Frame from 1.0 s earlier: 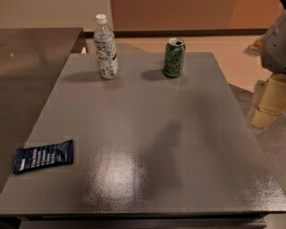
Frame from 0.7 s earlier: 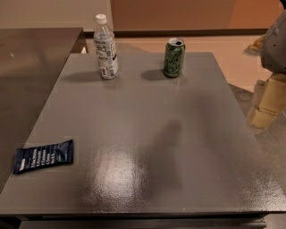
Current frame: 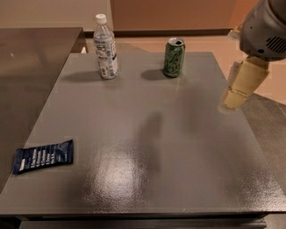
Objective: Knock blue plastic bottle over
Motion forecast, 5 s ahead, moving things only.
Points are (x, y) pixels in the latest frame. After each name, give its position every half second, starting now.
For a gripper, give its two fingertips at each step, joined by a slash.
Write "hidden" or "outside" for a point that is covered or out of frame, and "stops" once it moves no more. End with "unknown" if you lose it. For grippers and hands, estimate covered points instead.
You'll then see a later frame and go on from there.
clear plastic bottle with white cap: (106, 50) (106, 50) (106, 50) (106, 50) (106, 50) (106, 50) (106, 50) (106, 50) (106, 50) (111, 48) (119, 41)
robot gripper: (225, 110)/(230, 36) (189, 85)/(201, 27) (156, 61)/(164, 34) (135, 57)/(140, 36) (119, 55)/(124, 37) (108, 51)/(114, 35) (99, 50)/(106, 35) (91, 50)/(99, 34) (95, 47)/(99, 38) (100, 45)/(103, 37) (106, 39)/(110, 31)

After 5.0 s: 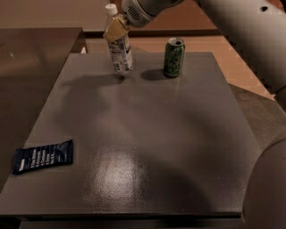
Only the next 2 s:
clear plastic bottle with white cap: (119, 41) (135, 49) (150, 57) (160, 65) (157, 75)
robot gripper: (106, 39)/(110, 31) (122, 47)/(125, 38) (137, 56)/(140, 45) (146, 66)/(150, 53) (144, 77)/(147, 63)

